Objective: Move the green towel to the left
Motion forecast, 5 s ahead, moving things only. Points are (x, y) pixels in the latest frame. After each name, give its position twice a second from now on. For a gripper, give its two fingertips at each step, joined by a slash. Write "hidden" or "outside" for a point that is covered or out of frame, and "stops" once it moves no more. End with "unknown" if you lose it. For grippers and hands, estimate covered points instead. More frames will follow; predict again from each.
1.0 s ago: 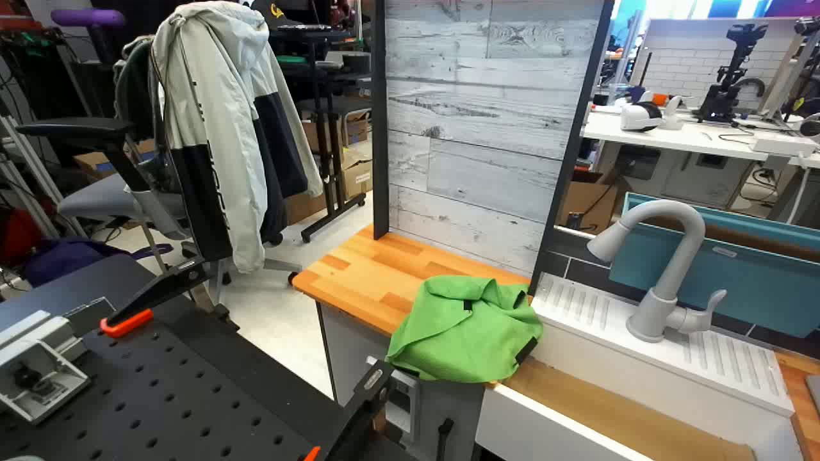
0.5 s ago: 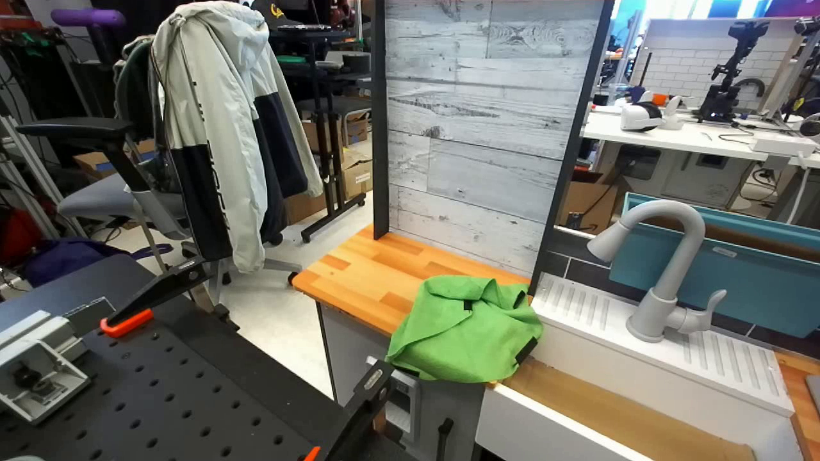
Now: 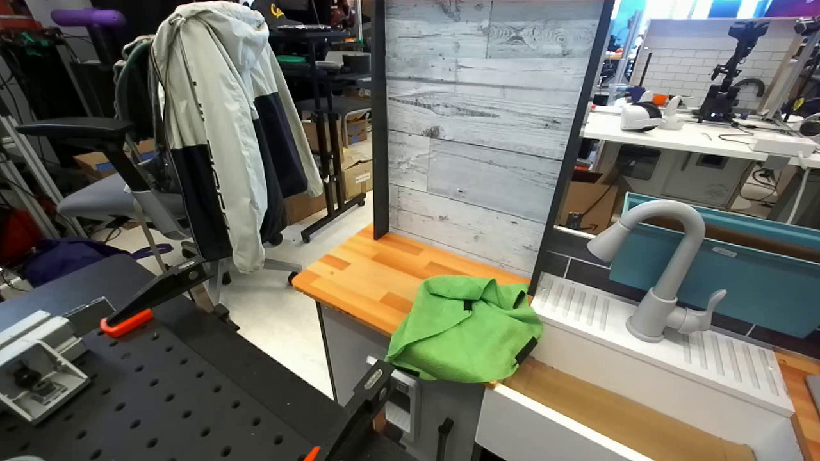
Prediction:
green towel: (464, 329) (464, 329) (464, 329) (464, 329) (464, 329) (464, 329) (464, 329) (461, 327) (457, 325) (449, 319) (435, 312)
gripper: outside outside (354, 105)/(346, 77) (446, 198)/(437, 160) (505, 262)/(495, 220) (523, 303)/(518, 263) (517, 330)/(516, 293) (508, 340)/(509, 305) (497, 331)/(498, 299) (476, 317)/(475, 289) (457, 309)/(453, 284)

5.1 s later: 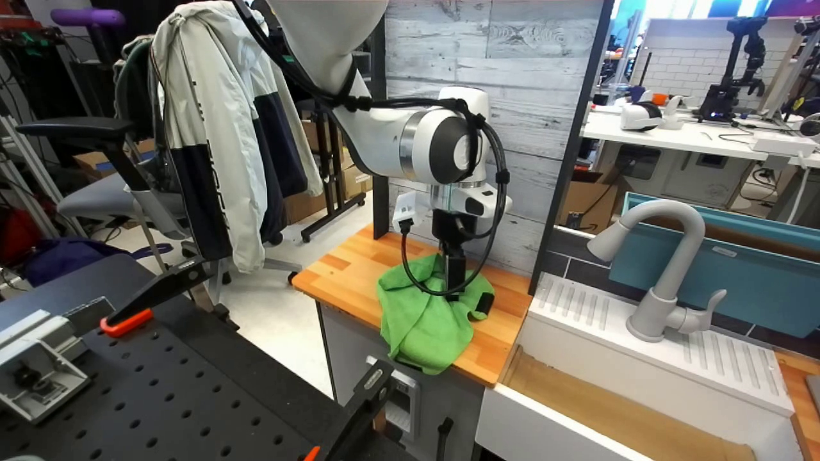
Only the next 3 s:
green towel: (430, 310) (414, 302) (398, 295) (389, 291) stops
gripper: (452, 306)/(447, 282) (432, 292)/(425, 271) (411, 282)/(404, 263) (405, 276)/(398, 258) (398, 261)/(389, 243) (391, 250)/(380, 231) (384, 241)/(372, 222)

